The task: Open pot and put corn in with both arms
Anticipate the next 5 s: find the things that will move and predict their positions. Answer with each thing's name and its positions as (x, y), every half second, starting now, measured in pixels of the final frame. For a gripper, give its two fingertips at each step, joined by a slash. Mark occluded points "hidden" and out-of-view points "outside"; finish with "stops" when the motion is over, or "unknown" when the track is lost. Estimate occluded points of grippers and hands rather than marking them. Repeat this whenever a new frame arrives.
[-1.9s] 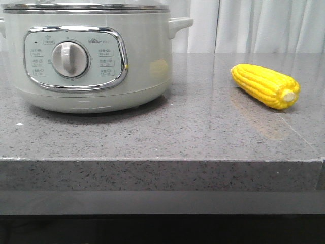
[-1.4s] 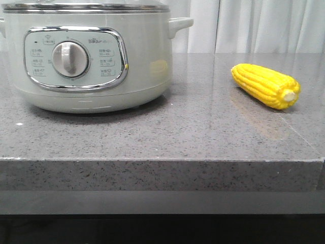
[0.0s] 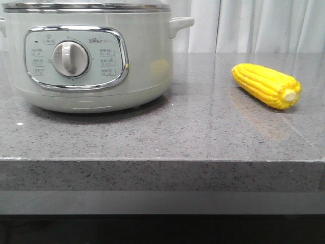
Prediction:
robot's right gripper: outside outside outside outside outside outside outside outside outside outside (310, 37)/outside

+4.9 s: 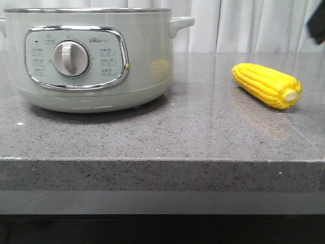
yellow corn cob: (267, 86) (267, 86) (261, 55) hidden (102, 9) hidden hidden hidden hidden hidden hidden
robot's right gripper: outside (256, 70)/(289, 72) (253, 51)/(272, 52) outside (109, 7)/(129, 10) (106, 6)/(131, 10) outside outside outside outside outside

